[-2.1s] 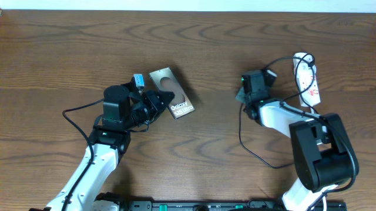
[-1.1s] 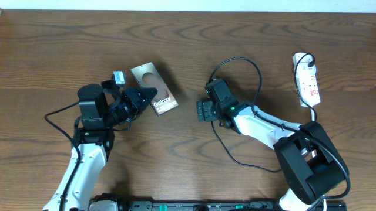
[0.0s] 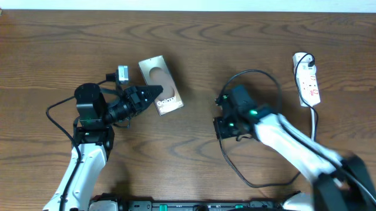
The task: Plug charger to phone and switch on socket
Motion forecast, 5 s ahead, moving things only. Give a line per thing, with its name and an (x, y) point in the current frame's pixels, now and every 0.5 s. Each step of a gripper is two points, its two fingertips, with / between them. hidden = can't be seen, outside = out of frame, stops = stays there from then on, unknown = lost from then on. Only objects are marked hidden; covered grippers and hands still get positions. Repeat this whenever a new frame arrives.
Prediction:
Galaxy smartphone: (161, 85) (173, 88) (177, 84) (178, 81) (178, 79) stops
black charger cable: (298, 173) (288, 163) (280, 159) (279, 158) (278, 157) stops
robot's left gripper: (161, 88)/(161, 88) (174, 92)/(174, 92) (177, 88)/(178, 87) (178, 87)/(179, 87) (178, 84)/(179, 84) stops
robot's right gripper: (216, 130)/(216, 130) (201, 140)/(201, 140) (195, 133)/(195, 133) (194, 129)/(194, 129) (195, 125)/(195, 125) (194, 124)/(194, 124) (193, 125)/(193, 125) (195, 124)/(195, 124) (193, 125)/(193, 125) (197, 126)/(197, 126) (198, 125)/(198, 125)

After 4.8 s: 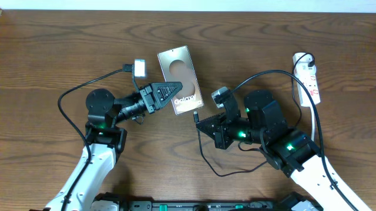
Galaxy smartphone: (181, 80) (180, 80) (180, 79) (180, 79) (180, 79) (180, 80) (180, 79) (177, 76) (180, 78) (179, 77) (174, 73)
black charger cable: (278, 154) (278, 154) (277, 154) (277, 154) (277, 154) (277, 154) (275, 153) (272, 152) (272, 152) (269, 154) (266, 155)
robot's right gripper: (198, 125)/(198, 125) (198, 124)/(198, 124) (195, 123)/(195, 123) (194, 123)/(194, 123) (194, 124)/(194, 124) (194, 124)/(194, 124) (193, 122)/(193, 122) (192, 117)/(192, 117) (193, 125)/(197, 122) (189, 130)/(193, 127) (186, 116)/(186, 116)

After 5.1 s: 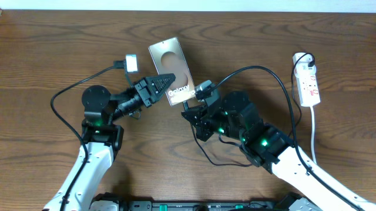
Galaxy smartphone: (173, 72) (172, 69) (171, 66) (170, 63) (172, 68) (186, 86) (203, 107) (201, 108) (200, 109) stops
black charger cable: (266, 155) (264, 154) (262, 153) (260, 152) (262, 152) (276, 161) (289, 169) stops
robot's left gripper: (175, 77)/(175, 77) (174, 75)/(174, 75) (173, 72)/(173, 72) (173, 71)/(173, 71) (176, 77)/(176, 77) (182, 91)/(183, 91) (202, 113)/(202, 113) (200, 113)/(200, 112) (199, 114)/(200, 114) (196, 114)/(199, 113) (194, 113)/(202, 112)
robot's right gripper: (184, 112)/(184, 112) (181, 110)/(181, 110) (179, 106)/(179, 106) (179, 105)/(179, 105) (178, 104)/(183, 101) (191, 120)/(203, 110) (230, 136)/(255, 124) (232, 144)/(262, 131) (235, 150)/(265, 138) stops

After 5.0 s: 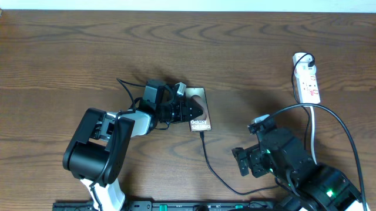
robot's left gripper: (194, 113)/(202, 112) (194, 111)/(202, 111) (192, 111)/(201, 110) (192, 111)/(201, 110) (191, 111)/(200, 111) (190, 110)/(200, 110) (189, 110)/(199, 109) (189, 110)/(199, 109) (166, 122)/(177, 119) (167, 127)/(180, 130) (135, 133)/(151, 134)
robot's right gripper: (233, 150)/(263, 138) (230, 149)/(259, 139) (228, 149)/(257, 141) (227, 149)/(257, 140) (226, 147)/(255, 139) (226, 147)/(255, 138) (226, 147)/(255, 138) (226, 146)/(255, 138) (240, 132)/(240, 132) (303, 117)/(303, 117) (328, 82)/(328, 82)

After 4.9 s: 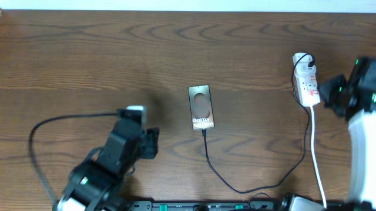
robot's left gripper: (142, 129)/(157, 130) (124, 144)/(140, 143) stops
robot's right gripper: (328, 90)/(328, 90) (320, 74)/(320, 74) (316, 78)/(316, 78) (321, 74)/(321, 74) (315, 78)/(315, 78) (316, 76)/(316, 76) (314, 76)/(314, 76) (312, 78)/(312, 78) (314, 76)/(314, 76) (318, 73)/(318, 73) (318, 72)/(318, 72)

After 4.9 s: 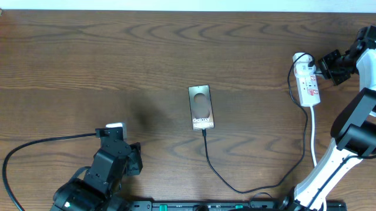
robot's right gripper: (318, 72)/(318, 72) (315, 75)/(315, 75) (313, 76)/(313, 76) (306, 80)/(306, 80) (313, 74)/(313, 74) outside outside outside outside outside (351, 192)/outside

